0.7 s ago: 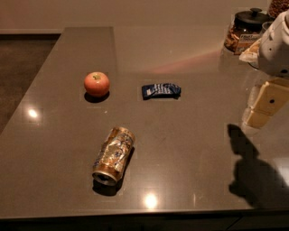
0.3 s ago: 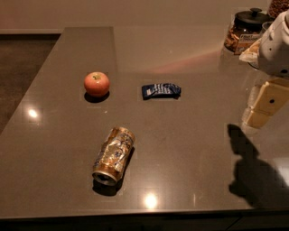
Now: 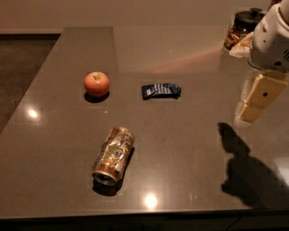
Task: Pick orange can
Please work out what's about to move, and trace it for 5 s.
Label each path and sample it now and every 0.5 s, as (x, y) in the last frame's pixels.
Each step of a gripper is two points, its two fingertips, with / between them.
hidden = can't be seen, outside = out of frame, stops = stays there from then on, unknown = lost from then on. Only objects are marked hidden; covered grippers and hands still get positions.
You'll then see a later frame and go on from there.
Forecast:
orange can: (114, 156) (114, 156) (114, 156) (114, 156) (114, 156) (114, 156) (114, 156) (114, 156) (114, 157) (117, 147) (121, 126)
robot gripper: (230, 54)/(241, 125) (196, 50)/(213, 122) (153, 57)/(183, 132) (112, 73)/(157, 148) (80, 98)/(141, 166) (73, 116)/(140, 170) (65, 135)/(140, 174) (77, 148)/(140, 177) (95, 161)/(130, 176) (99, 149)/(129, 165) (106, 125)/(131, 145)

